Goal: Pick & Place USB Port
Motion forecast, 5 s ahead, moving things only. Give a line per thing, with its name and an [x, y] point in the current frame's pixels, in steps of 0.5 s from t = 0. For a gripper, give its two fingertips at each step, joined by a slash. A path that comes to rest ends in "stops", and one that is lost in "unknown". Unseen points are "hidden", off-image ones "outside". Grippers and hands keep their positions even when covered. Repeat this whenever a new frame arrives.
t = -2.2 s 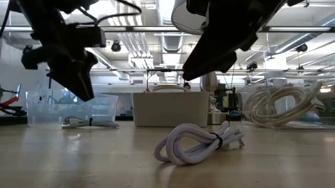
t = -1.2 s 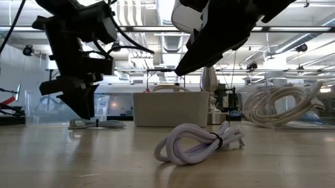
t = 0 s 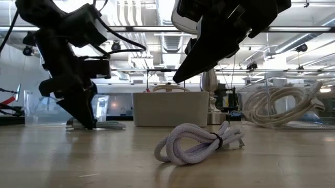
grey bundled USB cable: [96, 125] [90, 99] [84, 73] [75, 93] [72, 109] [71, 112] stops
lavender braided USB cable: [199, 144] [199, 144] [199, 144] [199, 144] [199, 144] [202, 143] [199, 139] [170, 118] [155, 94] [158, 97] [160, 100]
robot's left gripper: [90, 126]/[89, 127] [110, 91]/[110, 92] [84, 63]/[85, 63] [69, 91]/[70, 92] [67, 93]/[69, 95] [87, 72]/[90, 72] [100, 66]/[103, 64] [119, 38]/[118, 30] [127, 61]/[125, 54] [138, 86]/[137, 82] [143, 80]/[141, 75]
robot's right gripper: [178, 77]/[175, 81] [178, 78]/[176, 81] [180, 80]/[179, 84] [171, 66]/[170, 69] [161, 46]/[158, 51] [221, 77]/[191, 85] [233, 171]/[208, 162] [175, 117]/[174, 116] [154, 98]/[154, 97] [156, 100]/[156, 99] [160, 105]/[160, 104]

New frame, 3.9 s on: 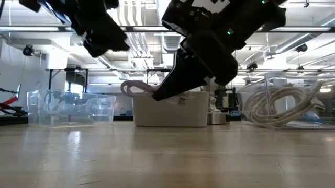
lavender braided USB cable: [155, 93] [157, 96] [160, 99] [162, 101] [163, 101] [159, 98] [147, 93] [105, 67] [71, 81] [75, 98] [77, 105]
robot's left gripper: [126, 48]/[124, 40] [137, 86]/[135, 82] [142, 80]/[140, 74] [141, 98]/[140, 95] [147, 96]/[147, 95] [147, 95]/[147, 95] [132, 86]/[132, 85] [95, 61]/[95, 61] [63, 75]/[63, 75] [61, 92]/[62, 92] [69, 95]/[71, 96]
robot's right gripper: [155, 98]/[155, 97] [155, 99]/[156, 98] [158, 103]/[158, 101] [159, 104]/[160, 103] [159, 105]/[160, 103] [164, 111]/[164, 107] stops

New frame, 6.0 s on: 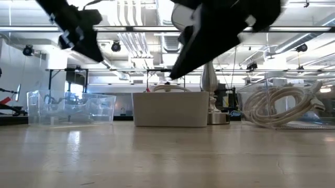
white bundled USB cable: hidden hidden hidden hidden [219, 53] [179, 22] [155, 29] [157, 27] [157, 26] [157, 25] [154, 38]
robot's left gripper: [98, 59]/[101, 57] [107, 55]/[109, 53] [110, 55]/[112, 54] [115, 49]/[117, 48] [121, 56]/[122, 54] [131, 43]/[128, 39] [148, 46]/[147, 42] [156, 45]/[156, 41] [154, 47]/[153, 43] [159, 39]/[158, 35] [155, 49]/[155, 48]
robot's right gripper: [175, 77]/[170, 79] outside outside outside [239, 76]/[237, 75] [168, 22]/[167, 22] [148, 25]/[148, 27] [148, 24]/[148, 26] [150, 32]/[151, 34] [145, 20]/[146, 22] [147, 24]/[147, 30]

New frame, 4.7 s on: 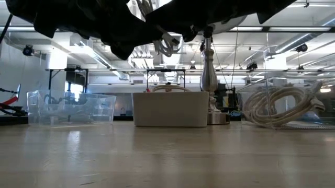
white bundled USB cable: [157, 25] [145, 50] [114, 63] [78, 70] [67, 96] [71, 102] [71, 105] [70, 108] stops
robot's left gripper: [158, 38]/[158, 37] [147, 69]/[147, 69] [115, 66]/[115, 66] [73, 75]/[73, 75] [68, 97]/[69, 97] [71, 100]/[73, 101] [83, 70]/[85, 70] [86, 22]/[86, 22] [71, 12]/[63, 6] [69, 24]/[63, 19] [74, 43]/[70, 40]
robot's right gripper: [145, 21]/[146, 24] [148, 32]/[150, 37] [152, 41]/[153, 45] [151, 40]/[153, 45] [151, 39]/[153, 44] [151, 39]/[153, 44] [161, 20]/[162, 28] outside/[228, 0] outside [274, 3]/[260, 16] [279, 18]/[265, 30]

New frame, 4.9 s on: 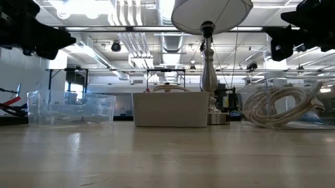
robot's left gripper: [73, 40]/[69, 37] [76, 48]/[74, 45] stops

